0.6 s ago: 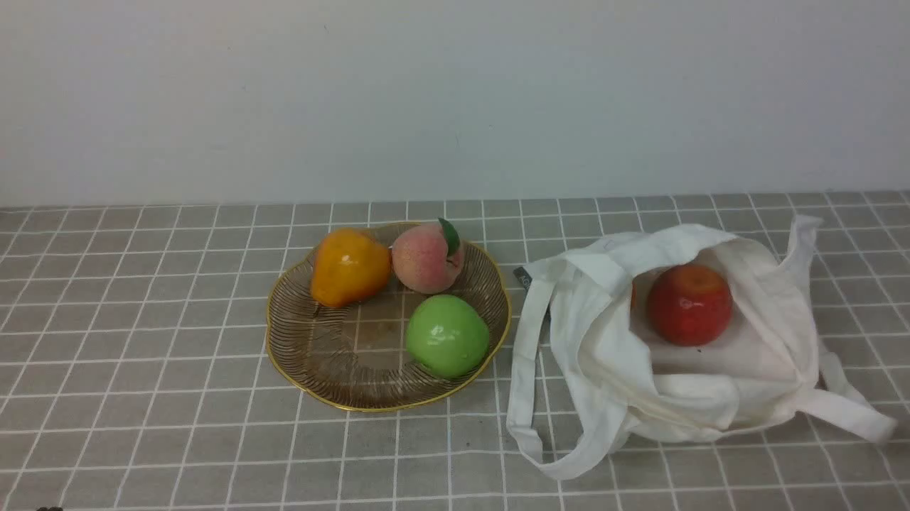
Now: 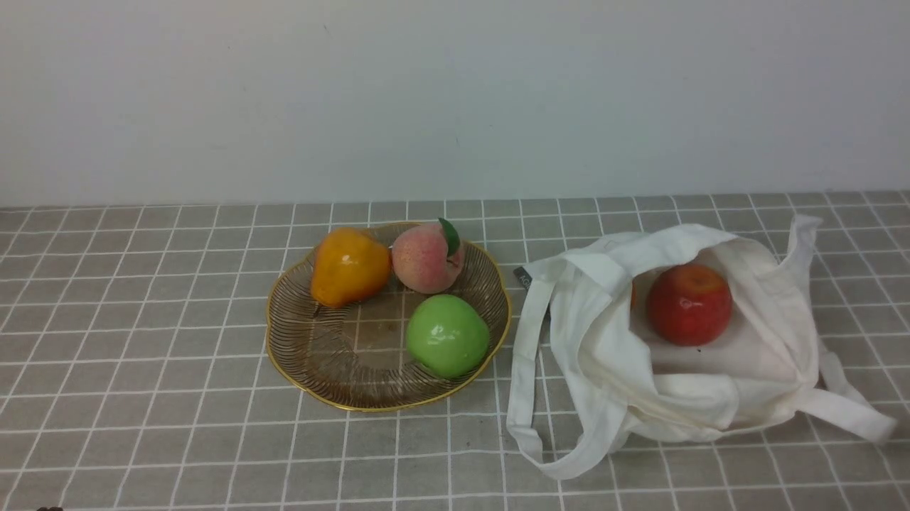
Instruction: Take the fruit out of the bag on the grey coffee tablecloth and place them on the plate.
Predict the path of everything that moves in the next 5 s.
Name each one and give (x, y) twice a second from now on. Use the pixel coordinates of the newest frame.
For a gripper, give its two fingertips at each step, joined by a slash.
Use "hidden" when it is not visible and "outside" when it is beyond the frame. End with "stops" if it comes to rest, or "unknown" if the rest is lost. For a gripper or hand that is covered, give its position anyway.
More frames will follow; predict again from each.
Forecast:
red apple: (690, 304) (690, 304) (690, 304) (690, 304) (690, 304) (690, 304) (687, 303) (674, 297) stops
white cloth tote bag: (682, 338) (682, 338) (682, 338) (682, 338) (682, 338) (682, 338) (679, 334) (671, 321) stops
orange fruit: (610, 297) (610, 297) (610, 297) (610, 297) (610, 297) (610, 297) hidden (601, 281) stops
robot's right gripper: outside outside outside outside outside (701, 316)/(701, 316) (640, 281)/(642, 281) (607, 254)/(665, 261) (601, 253)/(661, 262) (591, 262)/(645, 256) (637, 279)/(691, 265)

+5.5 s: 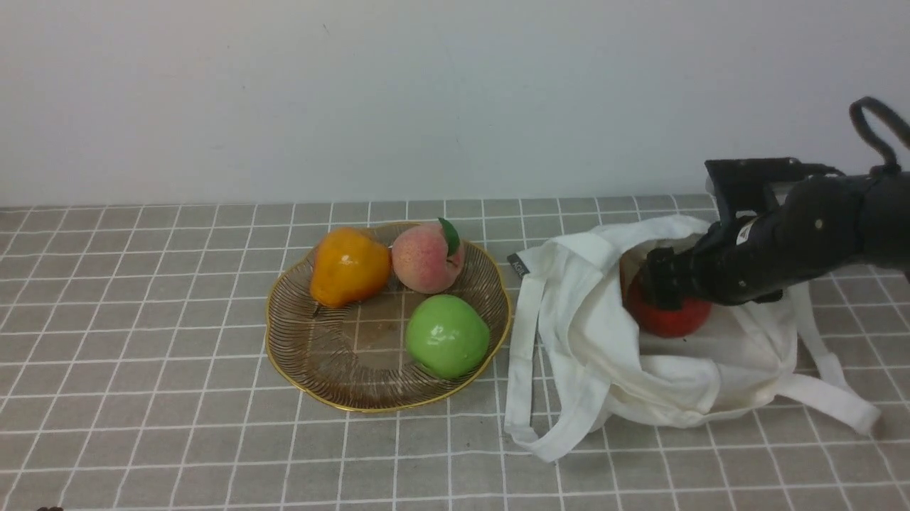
red apple: (670, 297) (676, 291) (669, 290) (503, 252) (409, 284) (361, 326) (348, 344) (339, 336) (346, 329) (347, 342) (348, 349)
robot's right gripper: (650, 293)/(712, 286) (648, 295)/(705, 290) (698, 287)/(767, 280) (519, 233)/(580, 220) (401, 259)/(463, 234) (397, 243)/(460, 212) (679, 254)/(684, 252) (890, 345)/(890, 345) outside outside outside

